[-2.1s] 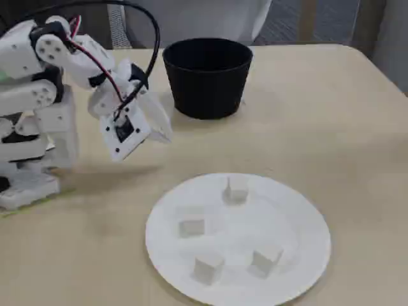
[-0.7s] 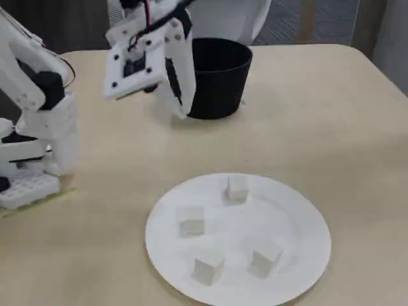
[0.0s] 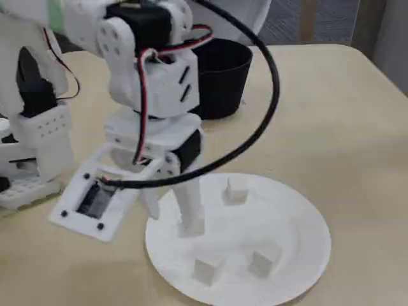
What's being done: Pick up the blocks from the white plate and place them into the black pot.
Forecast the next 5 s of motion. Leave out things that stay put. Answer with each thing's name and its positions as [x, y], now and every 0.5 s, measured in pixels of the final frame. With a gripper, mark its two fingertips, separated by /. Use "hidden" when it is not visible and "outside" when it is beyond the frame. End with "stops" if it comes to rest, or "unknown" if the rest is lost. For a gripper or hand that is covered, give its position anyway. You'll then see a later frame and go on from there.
white cube block: [209, 267] [209, 267] [208, 267] [207, 266] [282, 169] hidden hidden hidden hidden hidden hidden
gripper: [153, 217]/[176, 226] [172, 237]/[233, 259] [182, 254]/[236, 277] [200, 268]/[215, 274] [278, 183]/[295, 178] outside [221, 26]/[227, 16] [210, 38]/[215, 27] [204, 45]/[217, 16] [264, 20]/[264, 20] [211, 178]/[211, 178]

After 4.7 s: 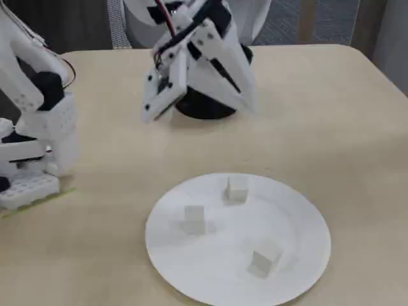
white cube block: [267, 257] [267, 257] [267, 256] [268, 256] [268, 255] [268, 258] [351, 163] hidden hidden hidden [220, 74]
gripper: [256, 108]/[256, 108] [209, 199]/[209, 199] [244, 216]/[287, 231] [246, 231]/[293, 252] [246, 241]/[284, 260] [259, 254]/[275, 262] [317, 216]/[335, 217] outside [181, 2]/outside [210, 40]/[217, 31] [211, 42]/[229, 17]

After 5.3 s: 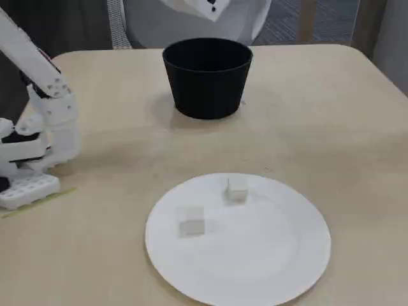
white cube block: [193, 221] [193, 221] [193, 221] [193, 221] [193, 221] hidden hidden hidden [271, 11] hidden hidden
gripper: [216, 17]/[216, 17] [197, 121]/[197, 121] [160, 182]/[160, 182] [166, 201]/[185, 203] [166, 200]/[223, 209] [171, 211]/[228, 218] [178, 220]/[200, 222] [206, 214]/[221, 214] [251, 5]/outside outside [195, 42]/[202, 32]

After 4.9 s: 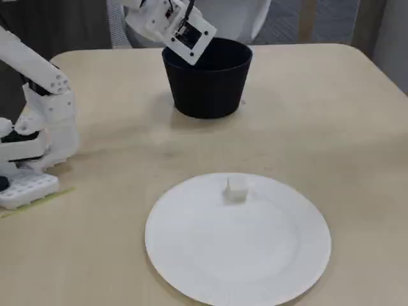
white cube block: [237, 189] [237, 189] [237, 189] [237, 189] [237, 189] [237, 189] [237, 189] [237, 189] [247, 169] [262, 117] hidden
gripper: [194, 39]/[200, 29] [203, 46]/[221, 15] [211, 48]/[211, 48] [203, 141]/[203, 141] [236, 165]/[236, 165] [231, 185]/[268, 172] [219, 188]/[251, 178] [228, 193]/[257, 183] [230, 194]/[244, 190] [253, 37]/[261, 22] [196, 12]/[203, 2]

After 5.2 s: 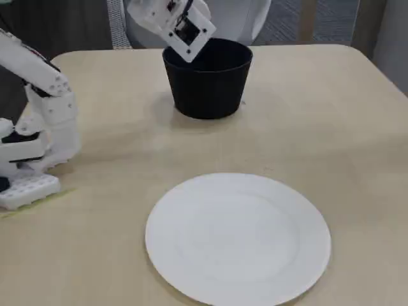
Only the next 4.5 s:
gripper: [200, 33]/[208, 24] [208, 45]/[222, 30] [210, 53]/[212, 50] [242, 42]/[242, 42] [200, 85]/[200, 85] [187, 122]/[187, 122] [179, 146]/[179, 146] stops

